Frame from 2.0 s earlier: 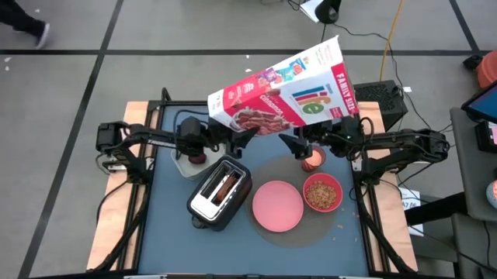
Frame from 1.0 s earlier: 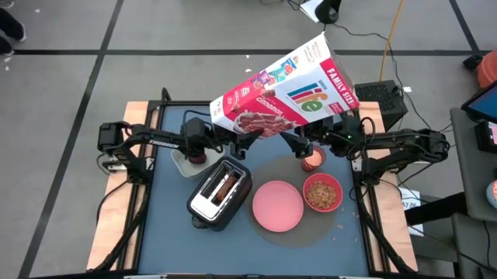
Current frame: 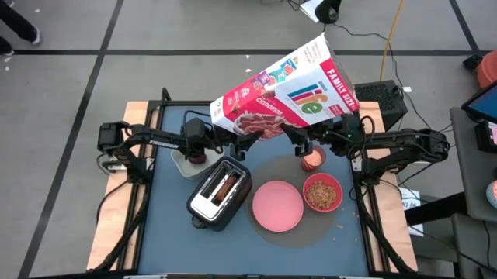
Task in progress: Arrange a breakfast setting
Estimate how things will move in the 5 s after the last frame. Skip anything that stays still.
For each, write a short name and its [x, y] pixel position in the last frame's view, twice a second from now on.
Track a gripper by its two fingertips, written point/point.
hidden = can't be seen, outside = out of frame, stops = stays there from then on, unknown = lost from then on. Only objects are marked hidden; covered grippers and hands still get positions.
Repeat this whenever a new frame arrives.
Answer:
Life cereal box: [285, 94] [284, 94] [292, 89] [301, 84] [309, 79] [314, 89] [319, 99] [320, 102] stops
robot's right gripper: [282, 126]/[281, 113] [281, 126]/[281, 113] [284, 121]/[285, 108] [301, 105]/[307, 94] [311, 102]/[320, 95] [318, 109]/[327, 104] [319, 118]/[328, 114] [320, 121]/[327, 118] [320, 121]/[327, 118] [317, 123]/[331, 116] [318, 121]/[333, 114]

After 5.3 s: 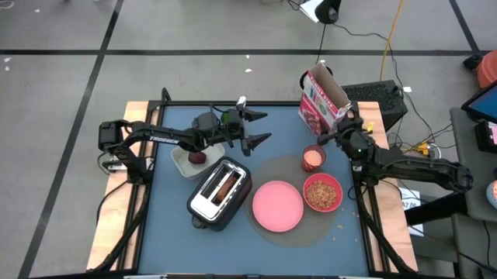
robot's left gripper: [268, 115]/[271, 134] [268, 115]/[271, 134] [268, 115]/[271, 134] [268, 115]/[271, 134] [268, 115]/[271, 134] [268, 115]/[271, 135] [269, 121]/[272, 140] [267, 138]/[269, 158] [242, 161]/[252, 175] [220, 182]/[236, 188] [213, 179]/[231, 185]
robot's right gripper: [320, 118]/[336, 112] [325, 111]/[341, 105] [329, 107]/[345, 101] [332, 104]/[347, 98] [341, 100]/[357, 94] [338, 105]/[353, 95] [340, 116]/[352, 101] [338, 140]/[340, 119] [331, 155]/[324, 135] stops

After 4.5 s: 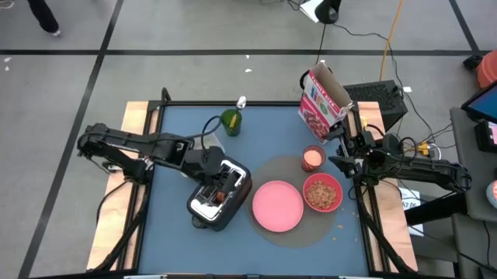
robot's left gripper: [220, 182]/[236, 188] [213, 179]/[231, 185] [217, 176]/[235, 186] [219, 178]/[235, 189] [220, 180]/[233, 189] [221, 181]/[232, 189] [221, 182]/[231, 189] [223, 183]/[229, 187] [224, 183]/[229, 187] stops

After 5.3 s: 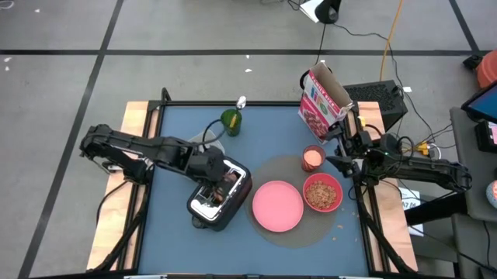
brown bagel half: [224, 187] [232, 184] [241, 182] [251, 179] [268, 173] [281, 172] [279, 189] [278, 198] stops
robot's left gripper: [221, 179]/[226, 182] [216, 175]/[220, 178] [219, 174]/[223, 176] [242, 172]/[244, 175] [257, 167]/[260, 170] [274, 160]/[276, 165] [280, 159]/[283, 163] [277, 161]/[279, 166] [263, 138]/[265, 142] [222, 105]/[226, 110] [187, 101]/[197, 113]
robot's right gripper: [326, 155]/[319, 136] [320, 156]/[313, 137] [316, 156]/[310, 138] [316, 156]/[310, 138] [313, 158]/[305, 142] [311, 167]/[301, 151] [307, 173]/[297, 157] [307, 173]/[297, 158] [307, 173]/[297, 158] [306, 173]/[297, 156] [301, 153]/[298, 139]

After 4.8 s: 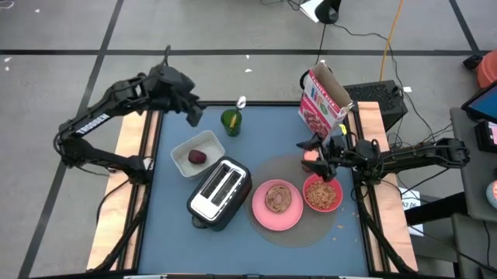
dark red apple: [197, 157] [197, 157] [197, 157] [197, 157] [197, 157] [197, 157] [198, 157] [199, 157] [199, 157] [202, 153] [212, 143]
robot's left gripper: [199, 98]/[207, 106] [185, 104]/[194, 119] [187, 126]/[192, 142] [191, 137]/[196, 152] [191, 145]/[192, 161] [195, 147]/[194, 163] [193, 149]/[191, 165] [196, 149]/[194, 165] [196, 150]/[194, 163] [199, 147]/[199, 159] [205, 133]/[205, 145]
robot's right gripper: [302, 160]/[297, 144] [301, 145]/[299, 134] stops

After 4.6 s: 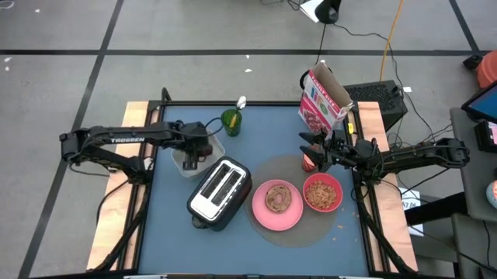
dark red apple: [203, 150] [214, 141] [226, 132] [239, 131] [255, 160] [268, 173] [276, 179] [280, 181] stops
robot's left gripper: [200, 144]/[200, 156] [207, 130]/[208, 142] [220, 122]/[224, 133] [234, 128]/[238, 134] [251, 159]/[252, 166] [263, 173]/[264, 179] [271, 182]/[272, 186] [274, 182]/[275, 185] stops
robot's right gripper: [300, 146]/[299, 134] [300, 146]/[299, 134] [300, 147]/[300, 133] [301, 161]/[298, 144] [295, 172]/[290, 152] [291, 177]/[287, 156] [289, 186]/[282, 166] [286, 188]/[279, 168] stops

